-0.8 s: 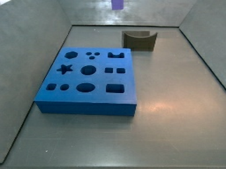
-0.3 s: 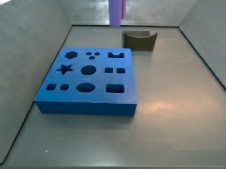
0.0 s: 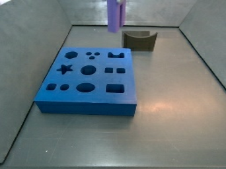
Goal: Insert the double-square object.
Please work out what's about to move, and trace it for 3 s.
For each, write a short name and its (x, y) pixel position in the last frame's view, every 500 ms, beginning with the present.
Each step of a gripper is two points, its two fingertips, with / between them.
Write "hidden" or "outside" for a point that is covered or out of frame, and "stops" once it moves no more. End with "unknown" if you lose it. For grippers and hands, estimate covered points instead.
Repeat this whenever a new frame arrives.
purple double-square peg: (116, 8) (116, 19) (116, 29) (116, 39) (116, 46) (116, 52) (116, 54)
robot gripper: (120, 3)/(105, 0) (116, 18)/(104, 14) (113, 30)/(105, 25) (110, 41)/(106, 34) (109, 47)/(107, 41) (107, 53)/(109, 46) (108, 54)/(109, 48)

